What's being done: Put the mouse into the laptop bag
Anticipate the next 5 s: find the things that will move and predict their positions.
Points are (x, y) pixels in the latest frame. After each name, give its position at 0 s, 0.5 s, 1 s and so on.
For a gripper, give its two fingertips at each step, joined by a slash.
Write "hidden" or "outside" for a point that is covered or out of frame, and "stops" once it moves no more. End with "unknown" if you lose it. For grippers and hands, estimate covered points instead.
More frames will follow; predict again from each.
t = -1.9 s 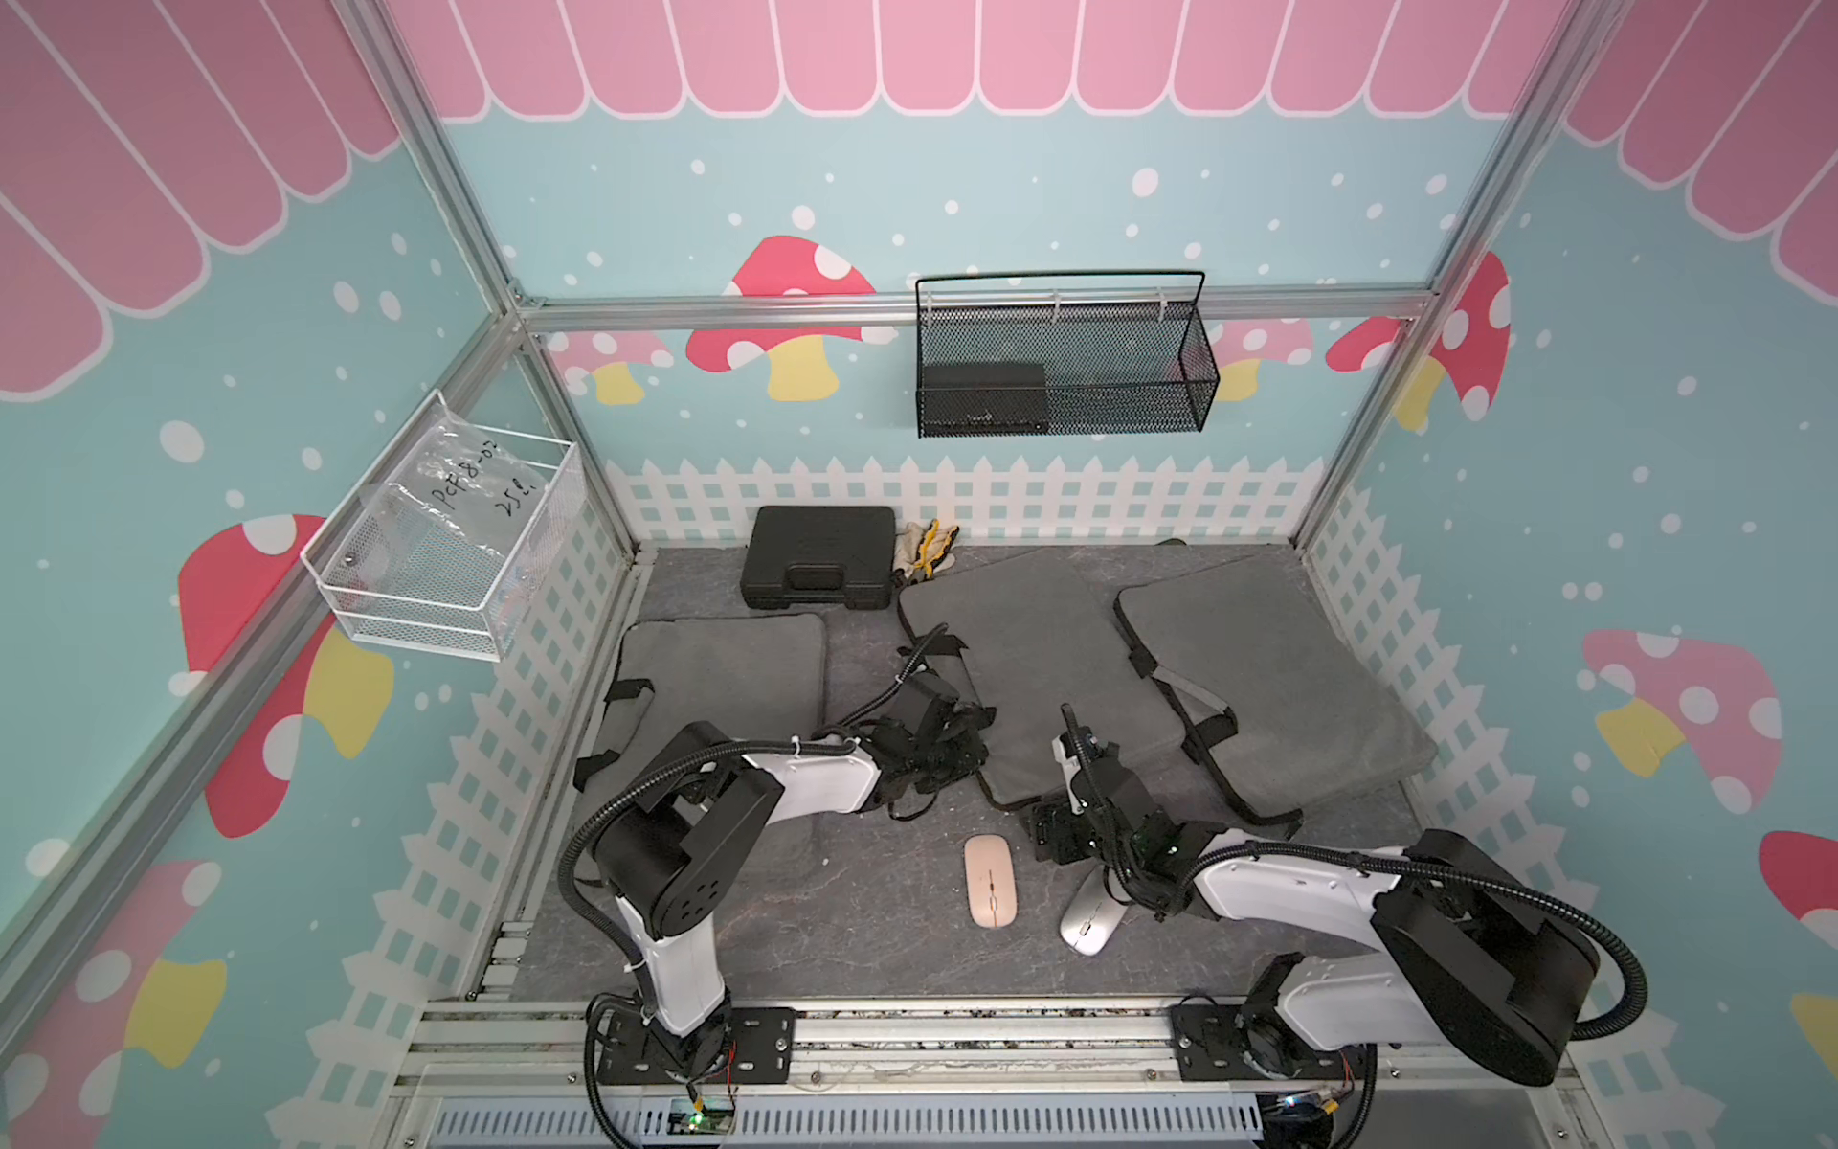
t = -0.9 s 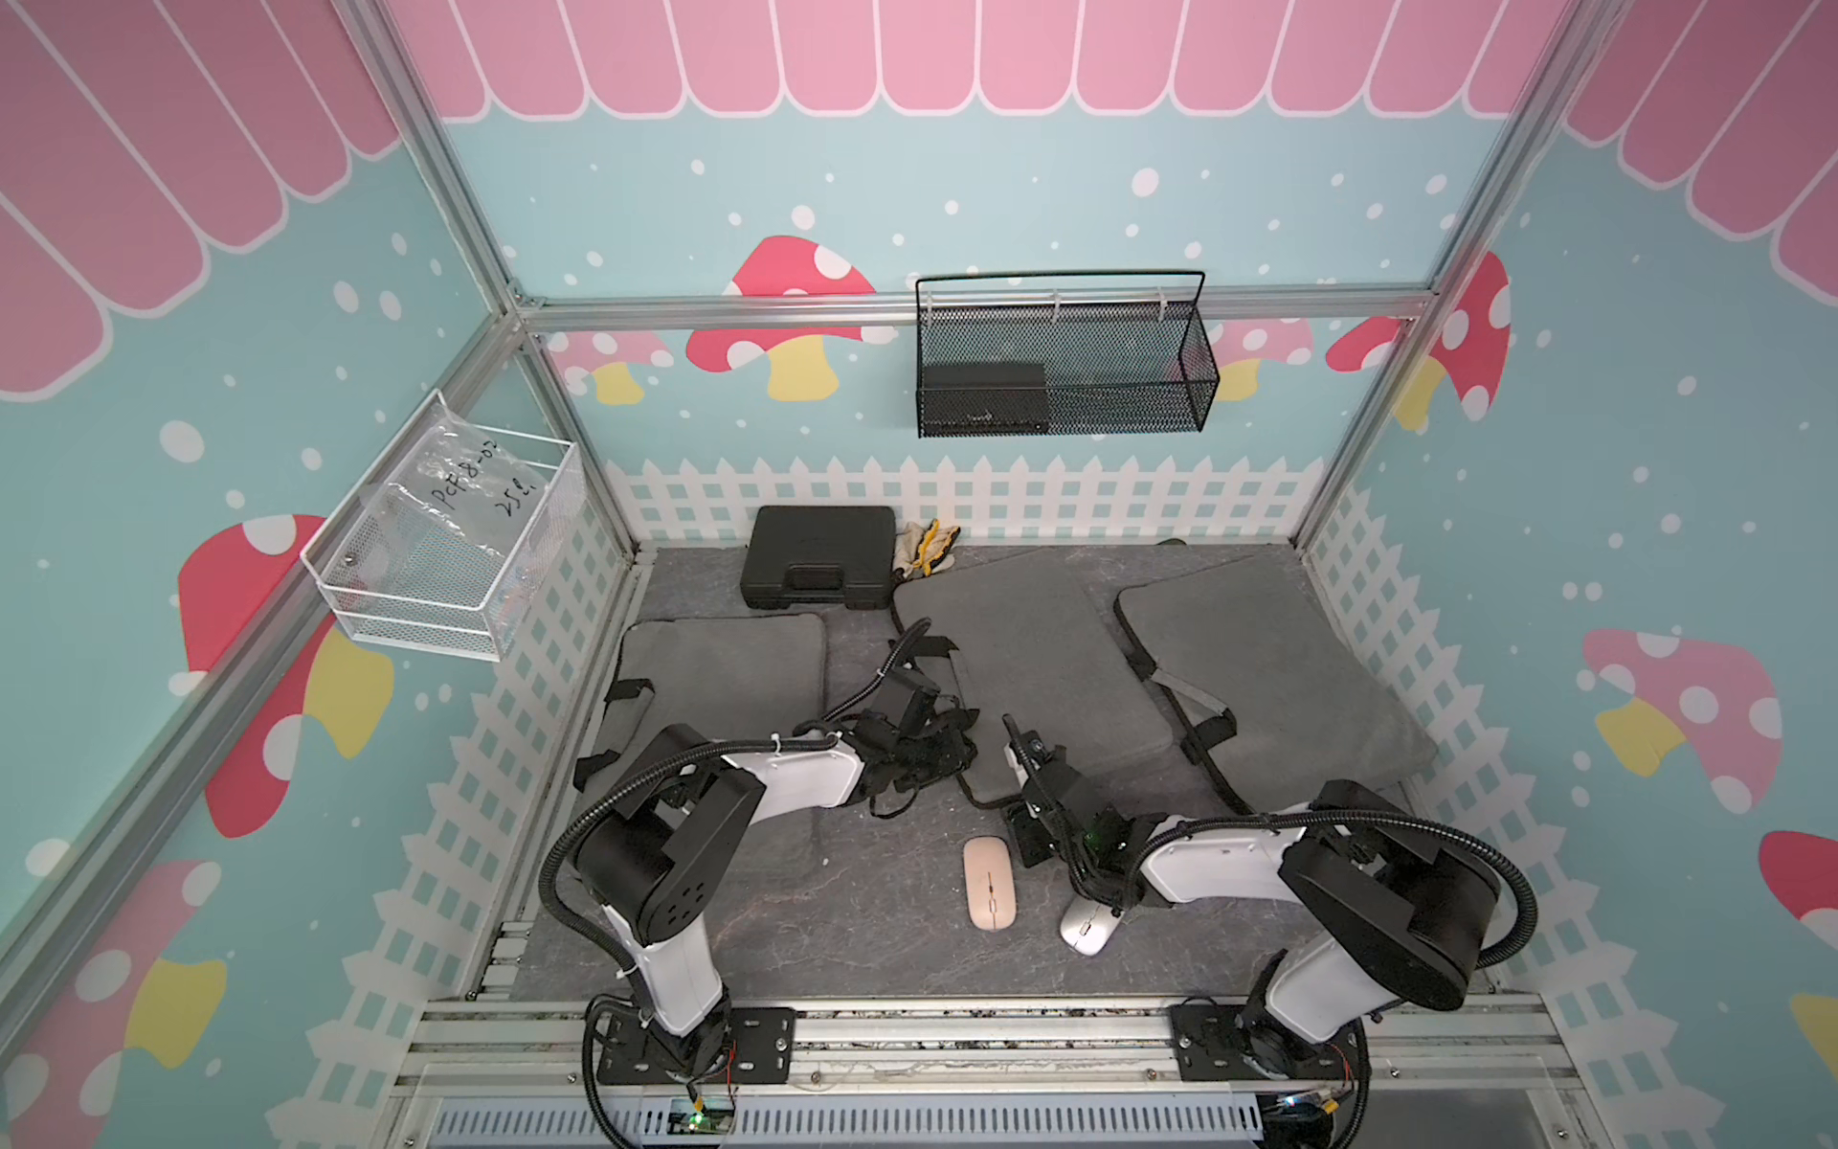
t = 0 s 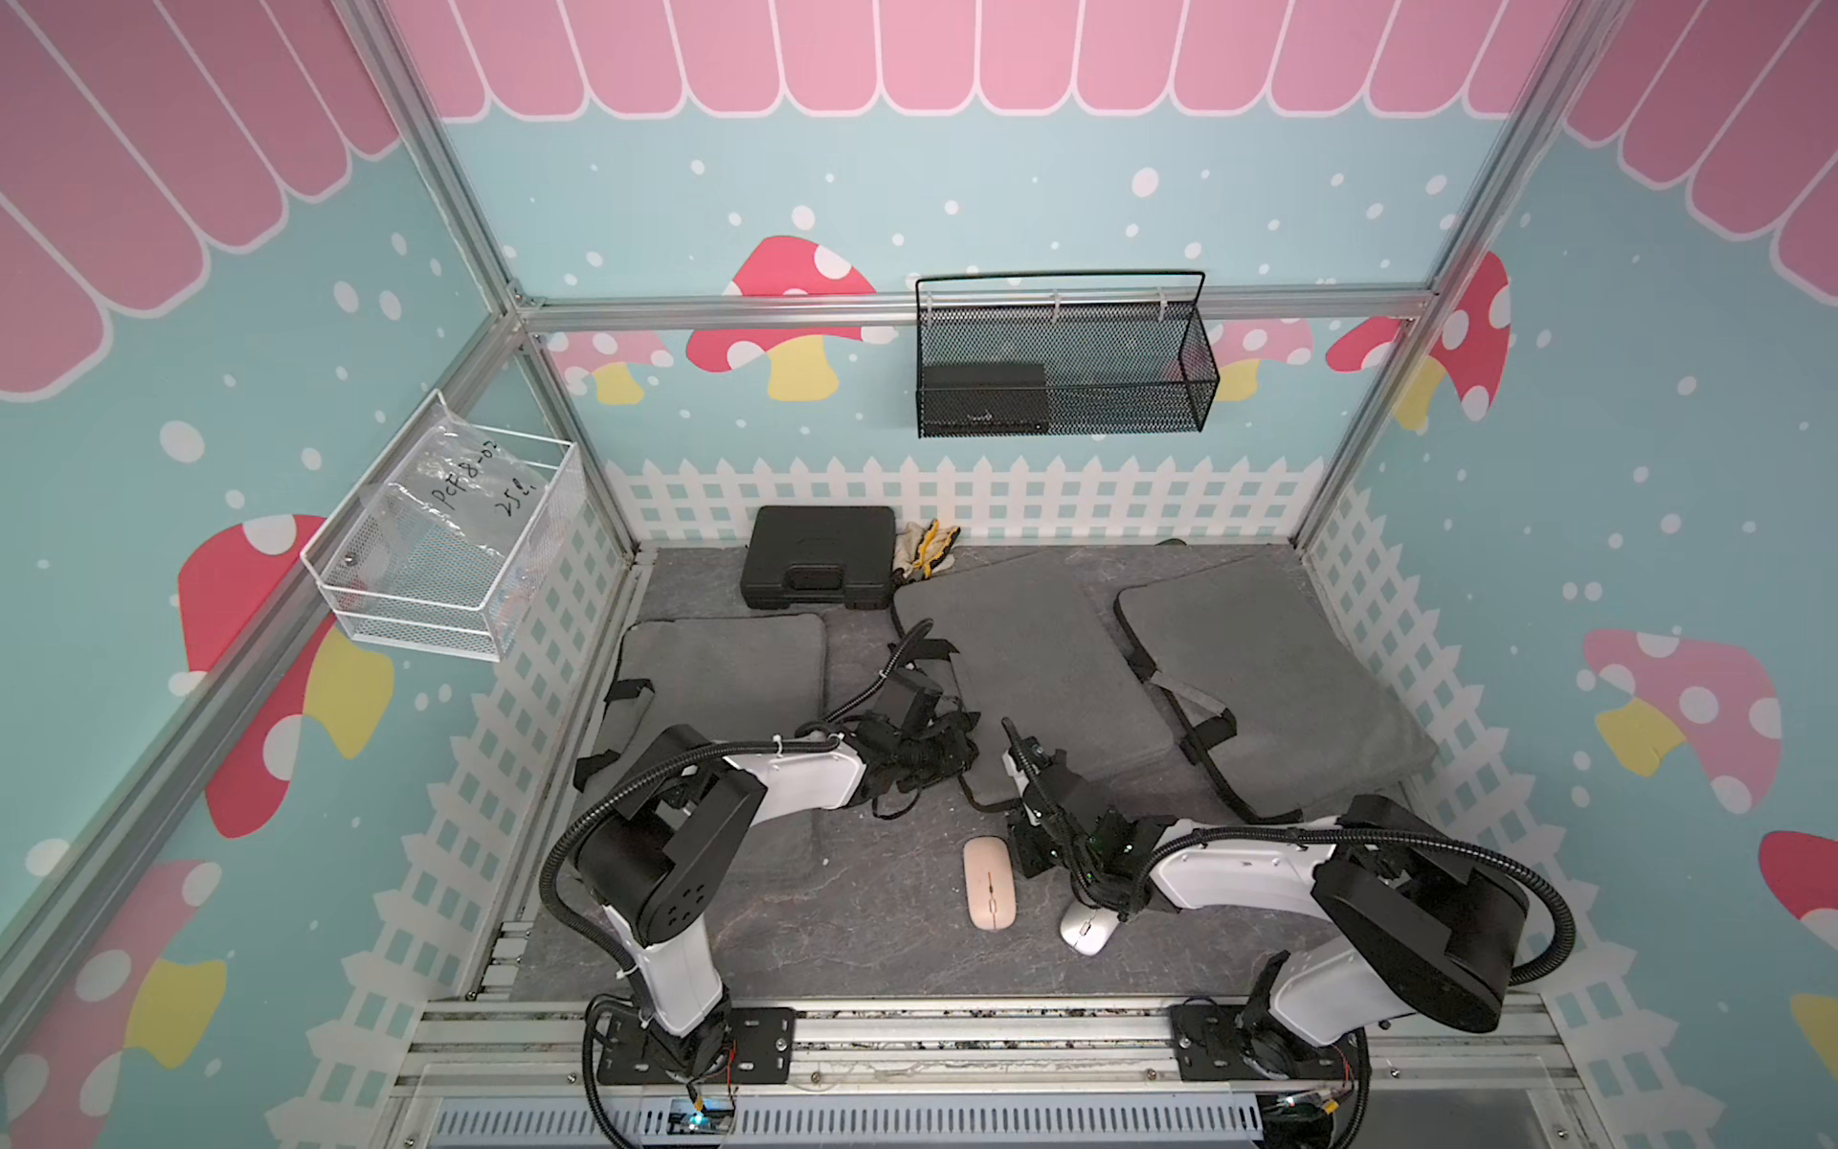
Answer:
grey laptop bag: (1043, 672) (1043, 670) (1041, 669) (1038, 669) (1036, 670) (1034, 672) (1032, 674) (1022, 683) (1010, 691) stops
robot's left gripper: (959, 760)/(978, 752) (976, 769)/(988, 764) (978, 798)/(986, 794) (949, 793)/(993, 773) (879, 757)/(924, 727) (900, 723)/(936, 695) (928, 674)/(932, 671) (919, 697)/(919, 697) (877, 755)/(903, 736) (840, 767)/(869, 742) (882, 760)/(887, 756)
robot's right gripper: (1011, 823)/(1011, 823) (1004, 834)/(1004, 834) (992, 836)/(992, 836) (1040, 826)/(1041, 826) (1080, 818)/(1080, 818) (1081, 819)/(1081, 819) (1075, 826)/(1076, 826) (1056, 839)/(1056, 839) (1086, 810)/(1086, 810) (1119, 803)/(1120, 803) (1119, 805)/(1119, 805)

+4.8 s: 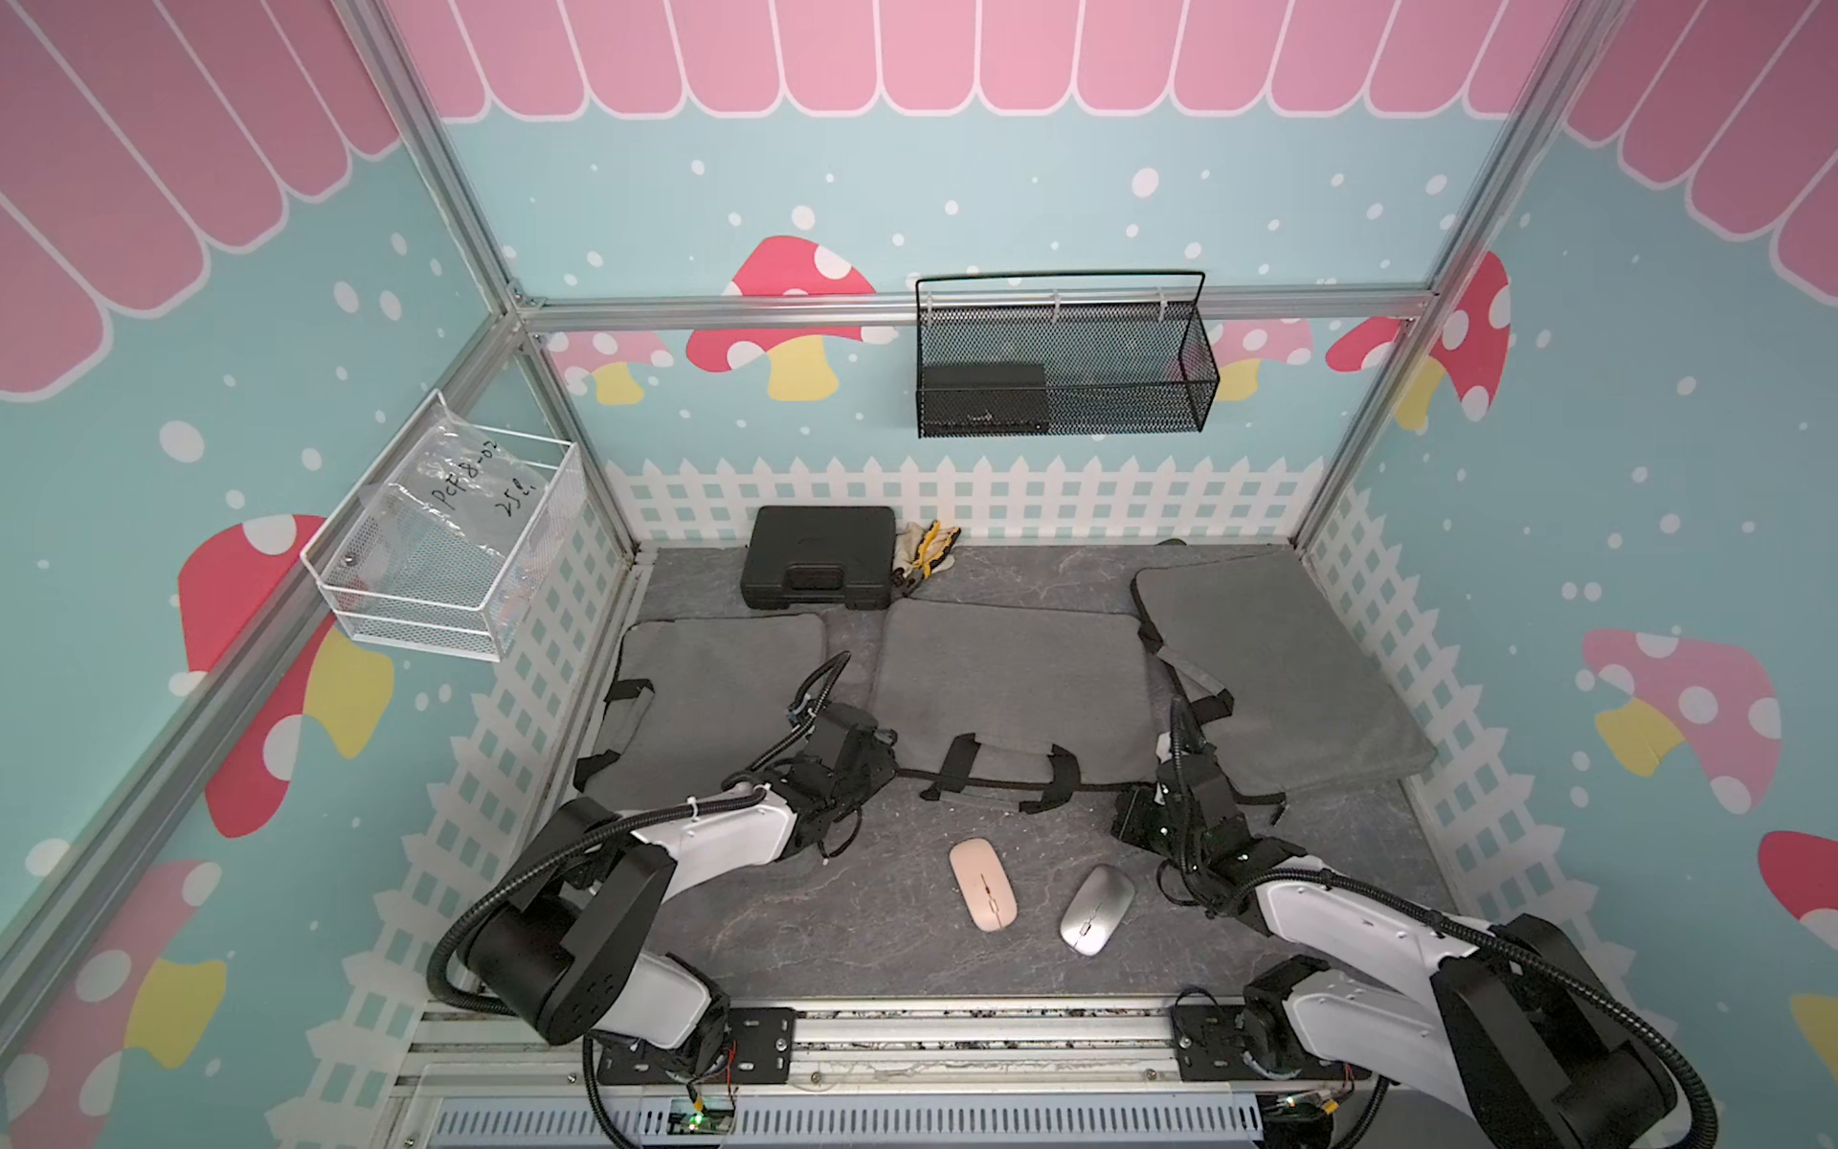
grey laptop bag: (1008, 689) (1008, 689) (1008, 695) (998, 693) (991, 686) (991, 684) (997, 681) (968, 684) (989, 674) stops
robot's left gripper: (866, 771)/(891, 751) (885, 751)/(886, 750) (890, 754)/(891, 754) (886, 791)/(889, 789) (833, 775)/(867, 745) (868, 773)/(898, 750) (900, 741)/(903, 738) (893, 786)/(908, 775) (867, 794)/(906, 764) (874, 776)/(910, 747) (918, 742)/(923, 738)
robot's right gripper: (1120, 803)/(1120, 803) (1090, 807)/(1090, 807) (1001, 803)/(1001, 803) (1019, 791)/(1019, 791) (1051, 774)/(1051, 774) (1048, 775)/(1048, 775) (982, 793)/(982, 793) (982, 801)/(982, 801) (1037, 778)/(1037, 778) (1044, 776)/(1044, 776) (1029, 793)/(1029, 793)

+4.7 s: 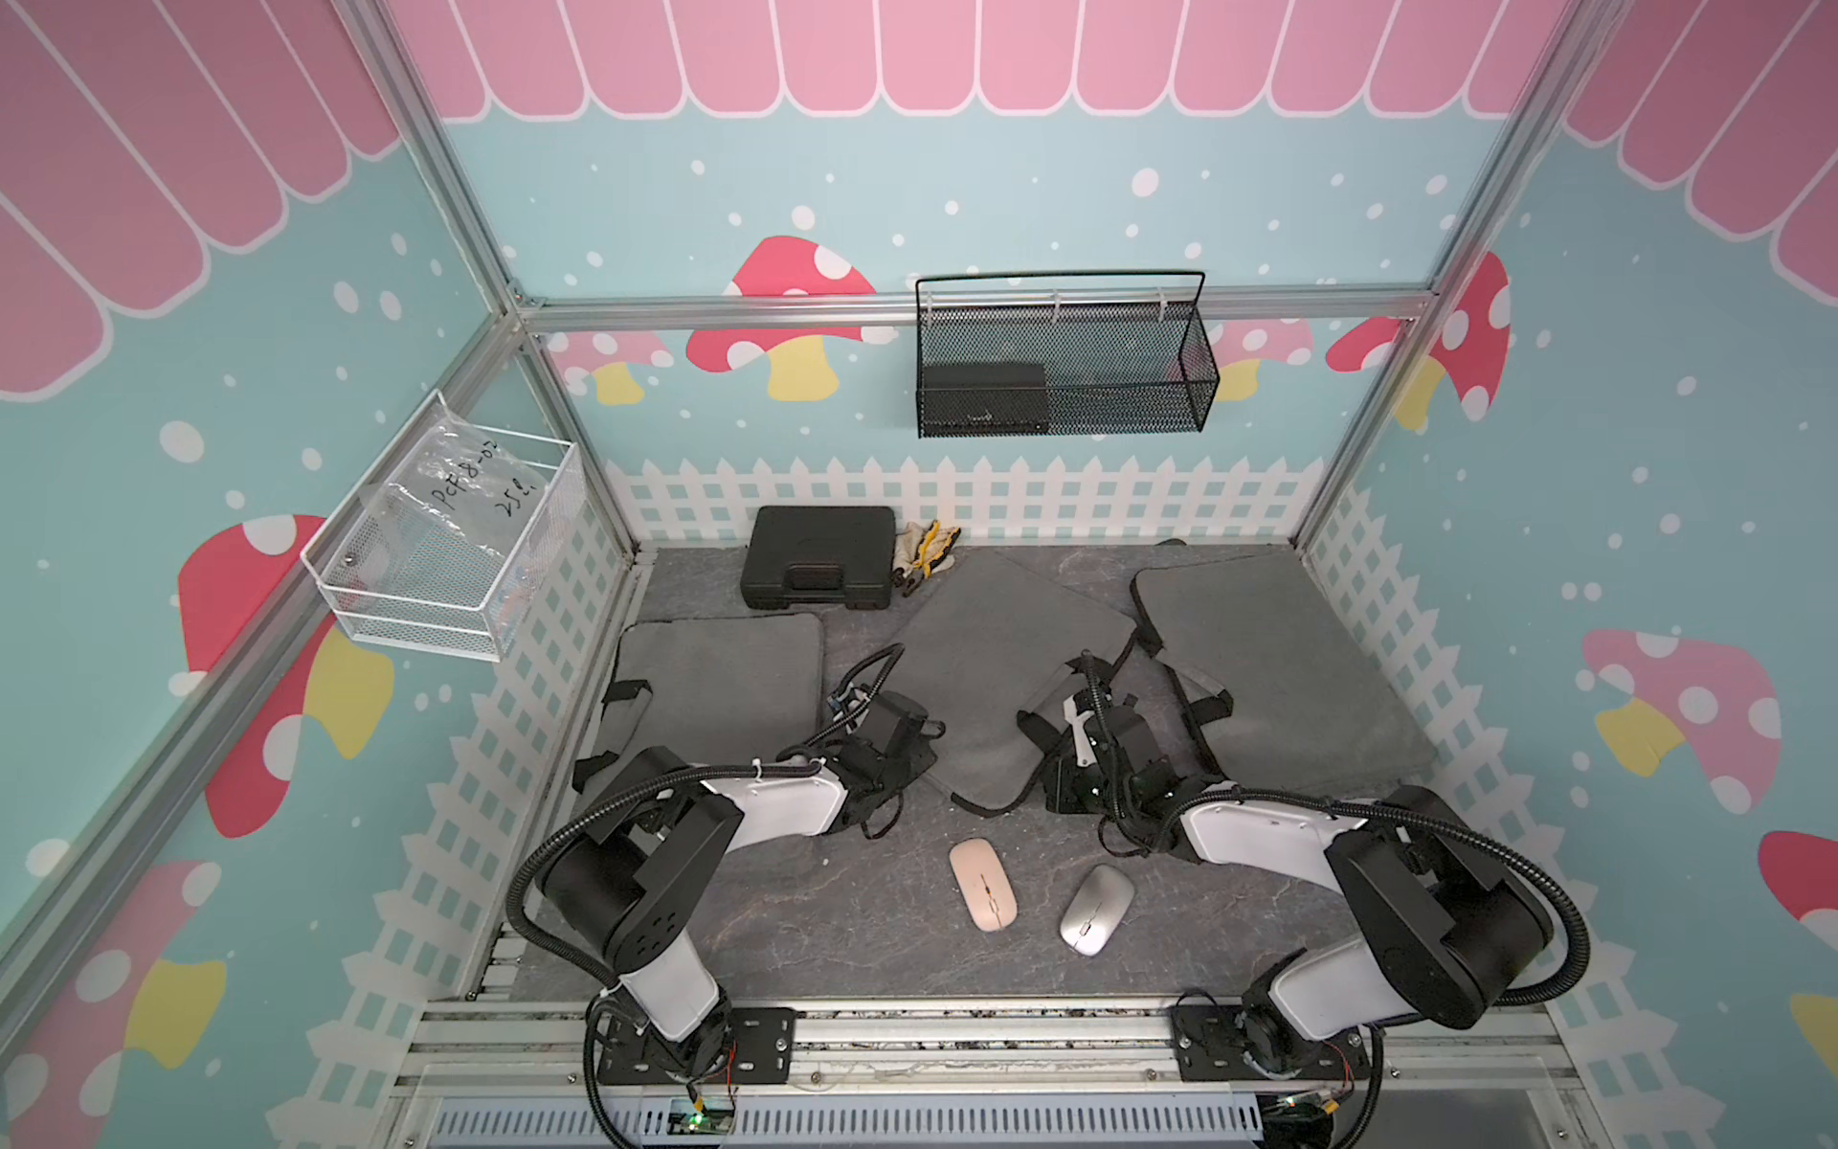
robot's left gripper: (903, 760)/(927, 741) (918, 741)/(922, 738) (912, 746)/(915, 743) (888, 786)/(905, 769) (886, 786)/(915, 757) (907, 753)/(908, 752) (899, 757)/(901, 755) (884, 776)/(885, 775) (878, 801)/(909, 769) (913, 769)/(914, 768) (911, 769)/(912, 768)
robot's right gripper: (1043, 776)/(1043, 776) (1011, 818)/(1011, 818) (971, 841)/(971, 841) (1001, 822)/(1001, 822) (1035, 819)/(1036, 819) (1022, 842)/(1022, 842) (992, 845)/(992, 845) (1002, 822)/(1002, 822) (1039, 833)/(1039, 833) (1044, 846)/(1044, 846) (1023, 840)/(1023, 840)

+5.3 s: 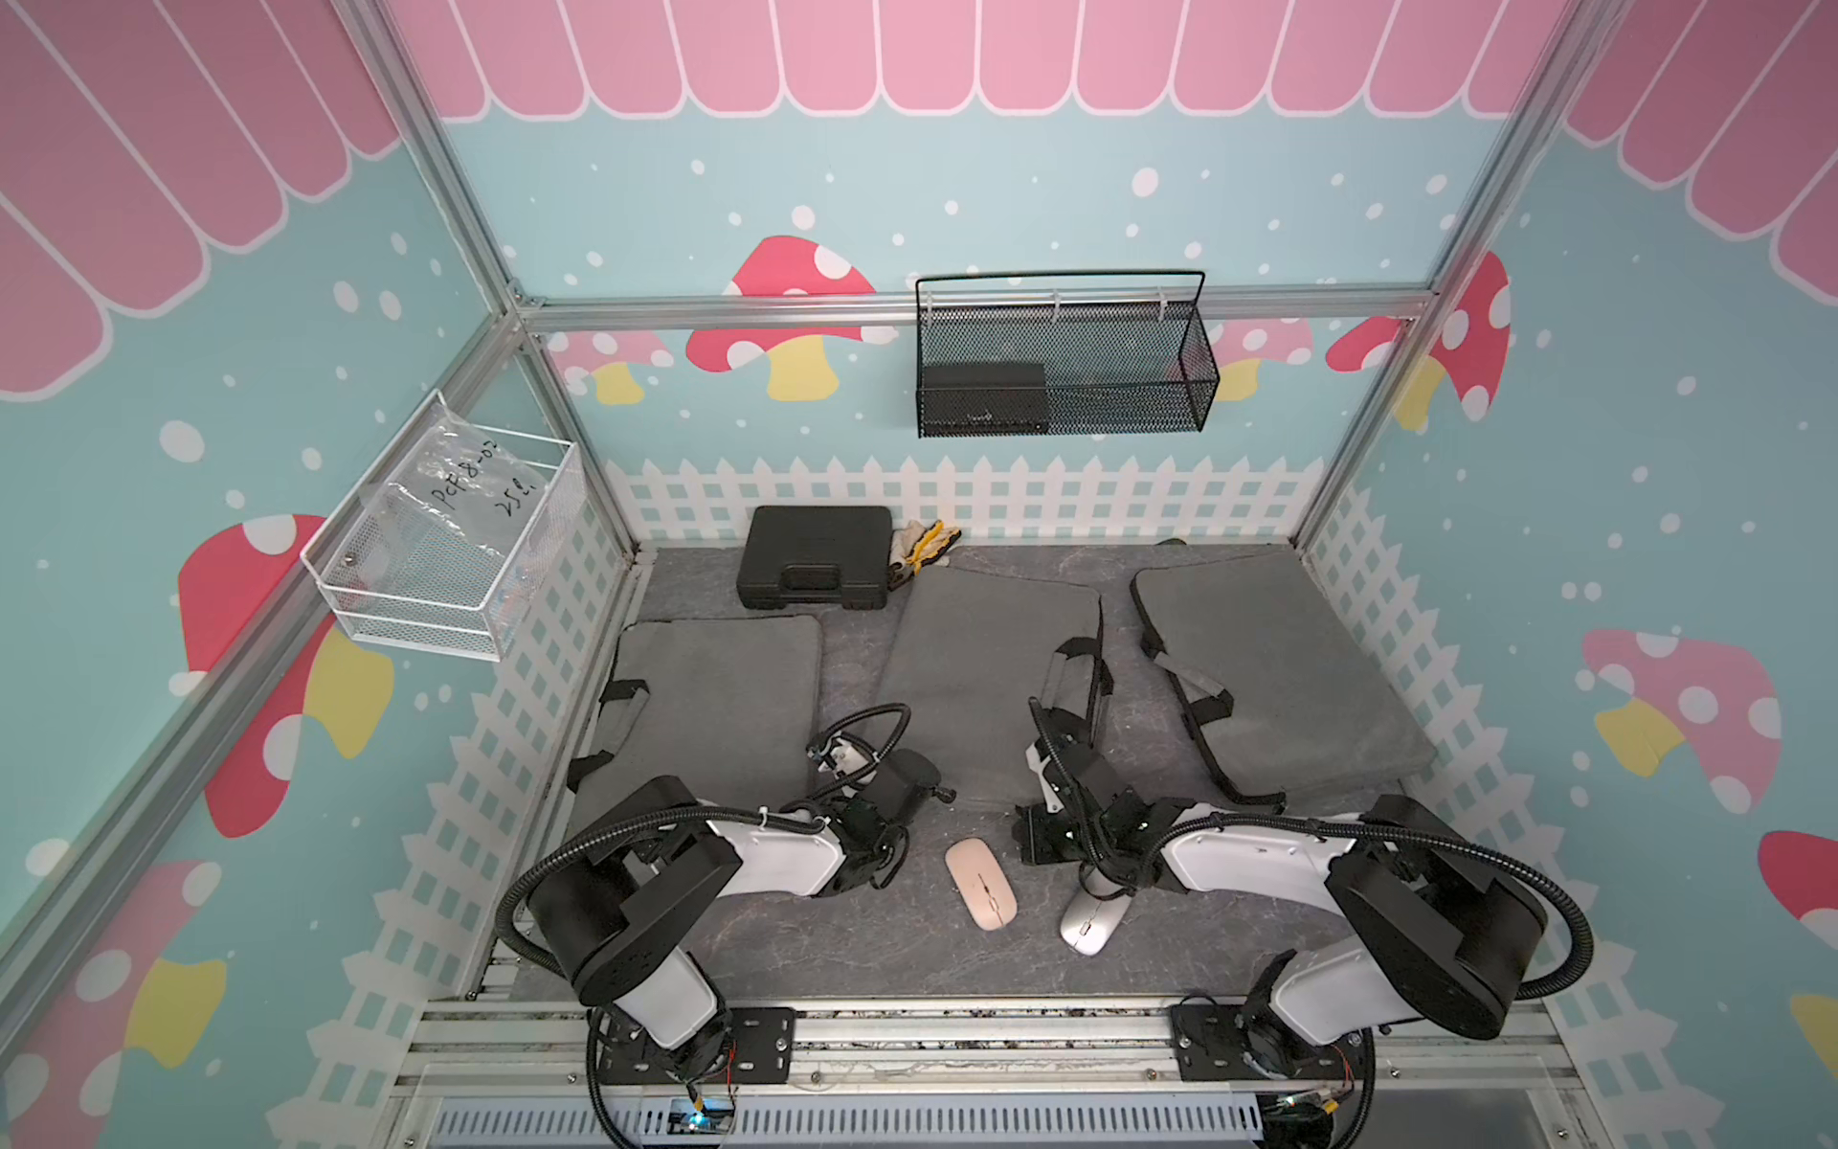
pink mouse: (982, 885) (982, 885) (982, 885) (982, 885) (982, 885) (982, 885) hidden (965, 824) (1087, 754) (1191, 735) (1210, 731)
robot's left gripper: (902, 770)/(904, 769) (899, 771)/(901, 770) (900, 772)/(901, 771) (893, 775)/(897, 771) (853, 773)/(882, 746) (791, 768)/(828, 736) (775, 785)/(813, 751) (773, 786)/(812, 753) (812, 783)/(858, 755) (940, 733)/(989, 724) (1023, 700)/(1075, 703)
robot's right gripper: (1015, 834)/(1015, 834) (1019, 821)/(1019, 821) (1014, 830)/(1014, 830) (976, 835)/(992, 833) (963, 855)/(1005, 839) (940, 924)/(993, 886) (935, 908)/(974, 880) (942, 867)/(980, 844) (1070, 763)/(1110, 762) (1179, 739)/(1217, 754) (1186, 738)/(1223, 754)

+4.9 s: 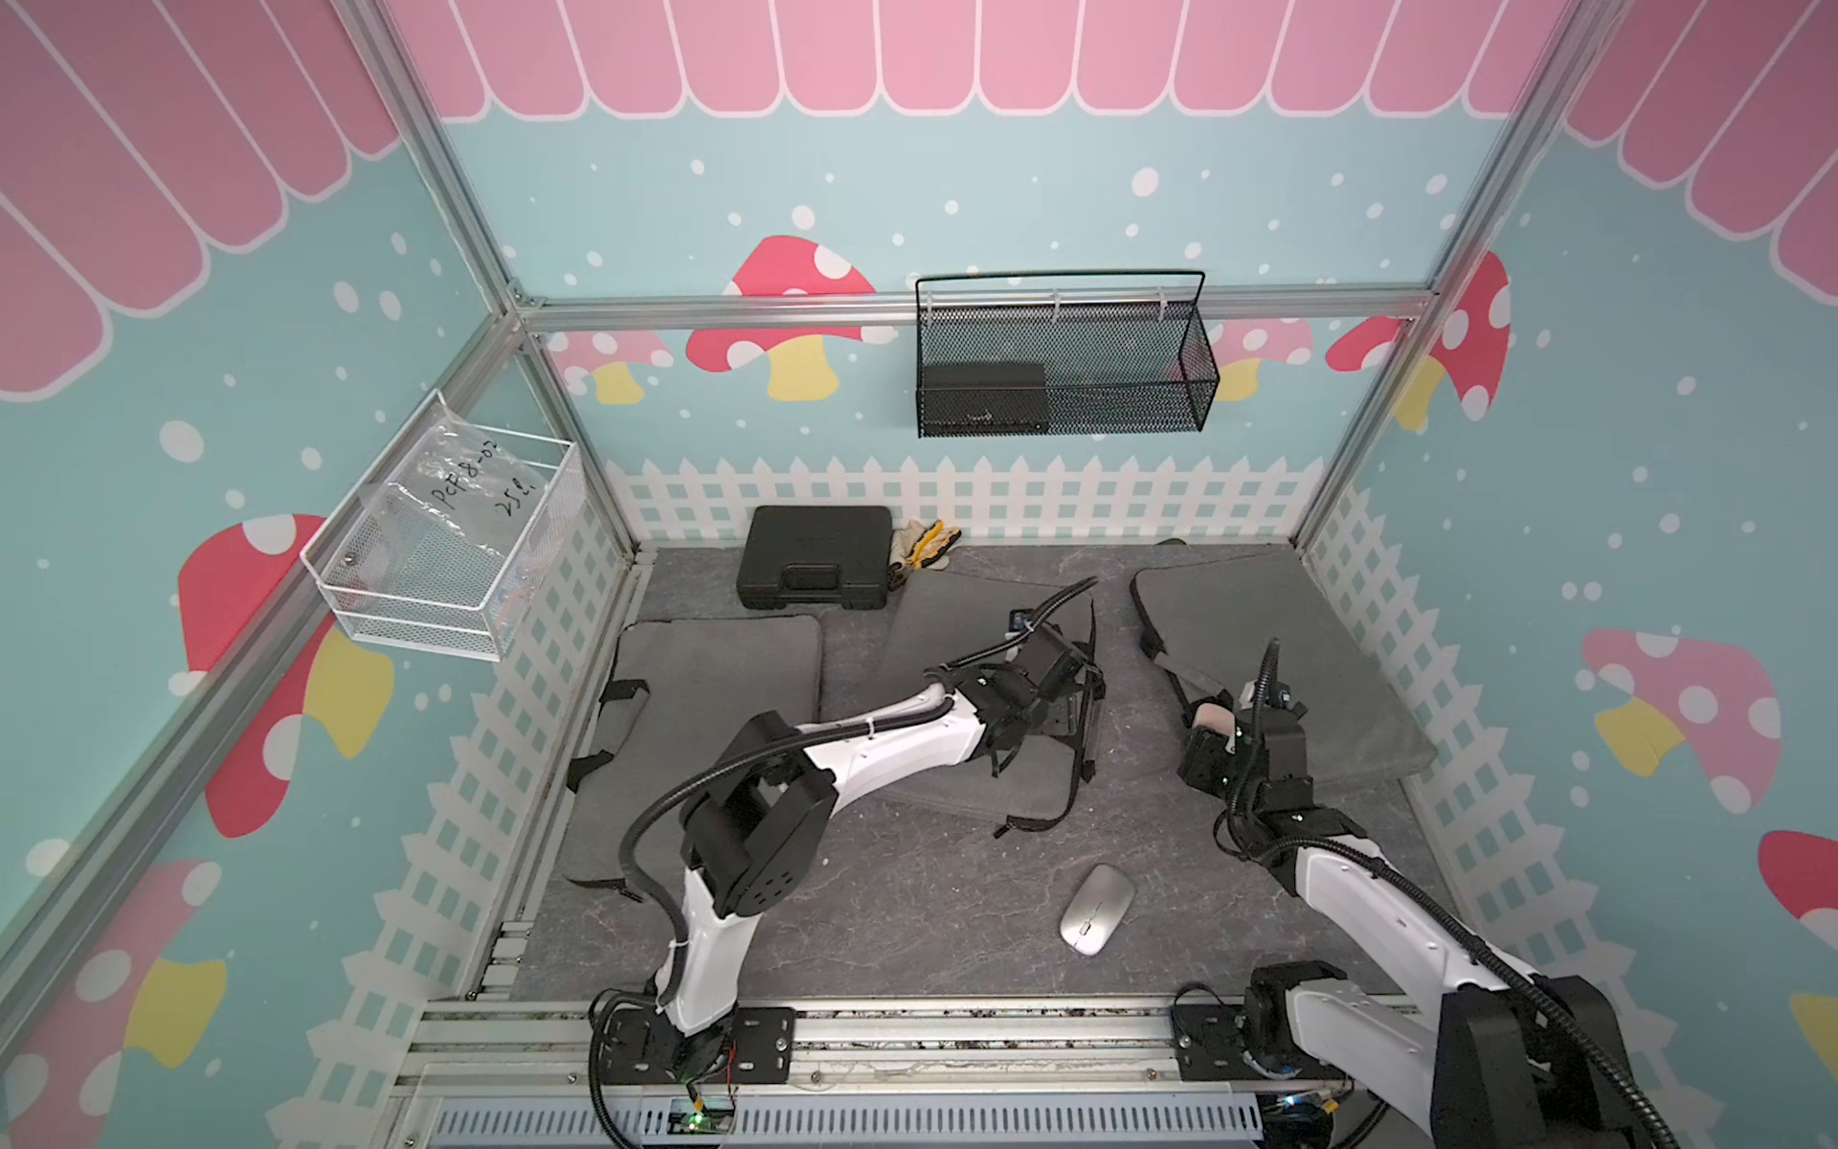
pink mouse: (1212, 732) (1204, 726) (1191, 716) (1159, 692) hidden hidden hidden hidden hidden hidden hidden
robot's left gripper: (1017, 700)/(1066, 701) (1037, 705)/(1046, 706) (1028, 677)/(1028, 677) (1038, 636)/(1038, 636) (1044, 630)/(1044, 630) (1048, 635)/(1048, 635) (1046, 637)/(1047, 637) (1038, 642)/(1038, 643) (1034, 641)/(1034, 641) (1002, 657)/(1039, 656) (895, 716)/(958, 695)
robot's right gripper: (1188, 736)/(1225, 753) (1181, 730)/(1217, 745) (1176, 728)/(1212, 742) (1137, 702)/(1169, 714) (1074, 635)/(1102, 644) (1050, 621)/(1075, 630) (1045, 616)/(1076, 629) (1030, 641)/(1063, 650) (1041, 635)/(1067, 643) (1046, 657)/(1092, 670) (1058, 706)/(1111, 713)

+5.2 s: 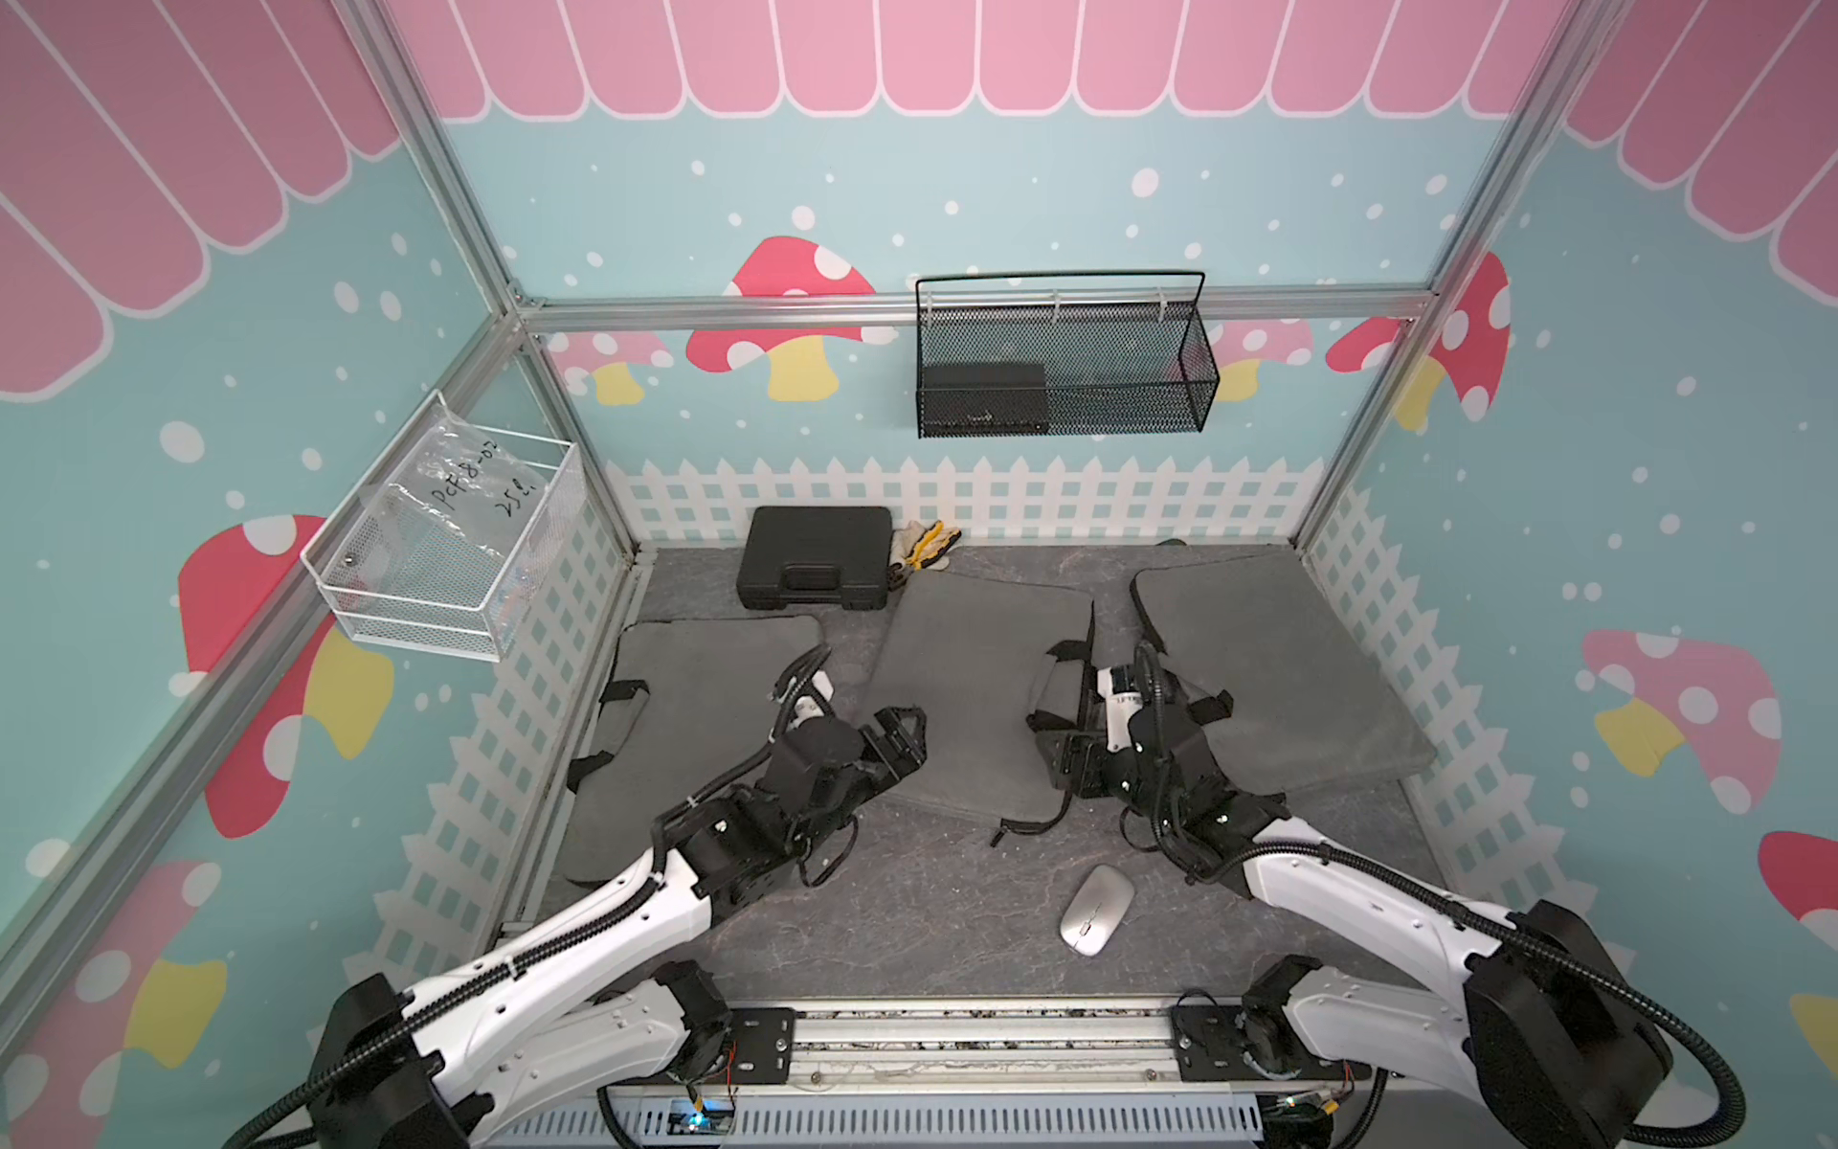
robot's left gripper: (870, 745)/(925, 714) (849, 775)/(894, 737) (841, 773)/(888, 732) (835, 745)/(886, 707) (814, 742)/(872, 706) (809, 742)/(865, 705) (808, 743)/(863, 705) (813, 748)/(867, 711) (871, 803)/(915, 763) (910, 810)/(949, 769) (926, 804)/(933, 798)
robot's right gripper: (1040, 736)/(1088, 737) (1014, 795)/(1049, 793) (1000, 757)/(1038, 756) (997, 798)/(1043, 796) (983, 856)/(1028, 856) (985, 833)/(1026, 839) (997, 828)/(1020, 833) (996, 830)/(997, 831) (978, 852)/(978, 852) stops

